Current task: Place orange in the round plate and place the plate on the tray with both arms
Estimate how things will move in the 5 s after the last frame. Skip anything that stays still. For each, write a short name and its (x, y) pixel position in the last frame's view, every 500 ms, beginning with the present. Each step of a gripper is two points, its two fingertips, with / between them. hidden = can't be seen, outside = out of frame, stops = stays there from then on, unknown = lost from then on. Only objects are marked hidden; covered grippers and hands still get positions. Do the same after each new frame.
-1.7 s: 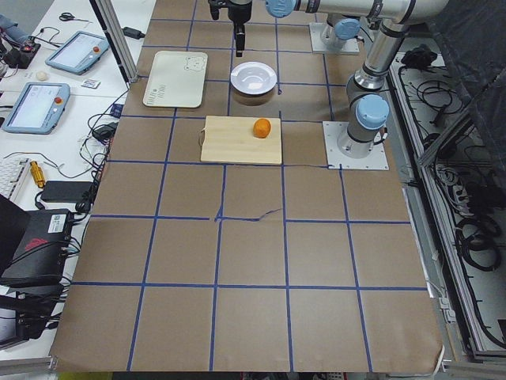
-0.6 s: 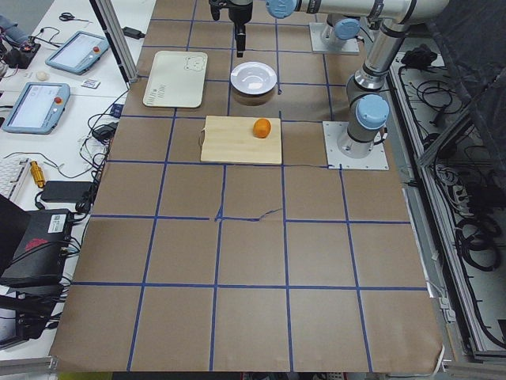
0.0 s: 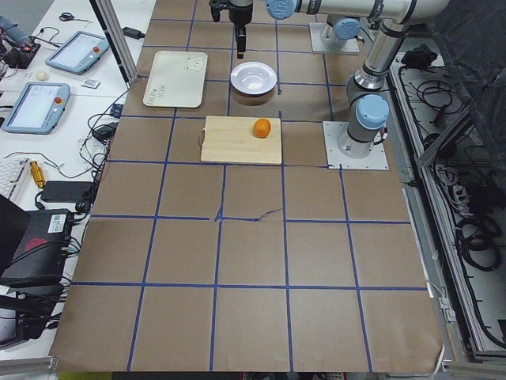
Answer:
orange: (262, 128) (262, 128) (262, 128) (262, 128) (262, 128) (262, 128) (258, 119) (251, 101) (251, 92) (252, 84) (253, 76)
robot's left gripper: (241, 59)/(239, 43) (241, 60)/(239, 43) (242, 72)/(240, 56) (247, 105)/(246, 91) (254, 127)/(255, 114) (260, 133)/(262, 120) (261, 133)/(262, 122) (251, 111)/(249, 99) (256, 83)/(252, 72) (257, 81)/(254, 70) (256, 80)/(252, 66)

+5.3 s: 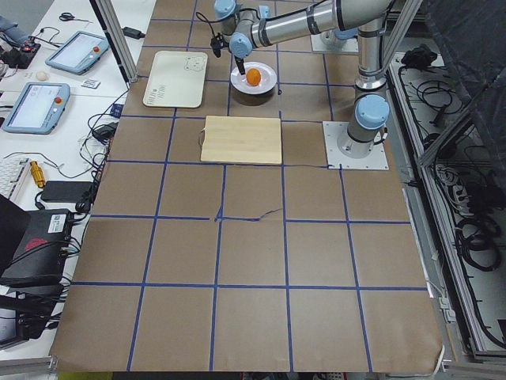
orange: (253, 77) (253, 77) (253, 77) (253, 77) (253, 77) (253, 77) (253, 77) (253, 77) (253, 78) (247, 76) (240, 74)
robot's left gripper: (246, 75)/(242, 60) (229, 56)/(227, 41) (231, 55)/(230, 39) (242, 65)/(241, 49) stops
robot's right gripper: outside (238, 4)/outside (238, 29)/(241, 27) (237, 48)/(238, 48) (242, 59)/(241, 59) (247, 65)/(245, 66) (246, 69)/(245, 71) (246, 70)/(246, 71) (248, 72)/(247, 73) (248, 73)/(248, 74) (245, 71)/(245, 72)

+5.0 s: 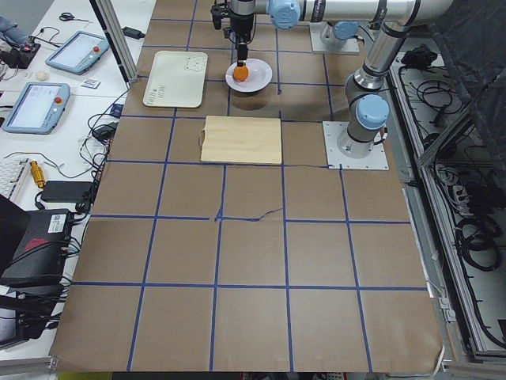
orange: (240, 74) (221, 68) (202, 62) (183, 58) (172, 65) (178, 67) (183, 69) stops
white round plate: (249, 75) (227, 70) (205, 66) (185, 63) (176, 70) (177, 73) stops
robot's right gripper: (245, 71)/(245, 72) (229, 62)/(229, 62) (210, 57)/(210, 57) (186, 59)/(186, 59) (179, 66)/(179, 66) (178, 66)/(179, 67) (175, 53)/(179, 54) (186, 27)/(191, 23) outside outside outside

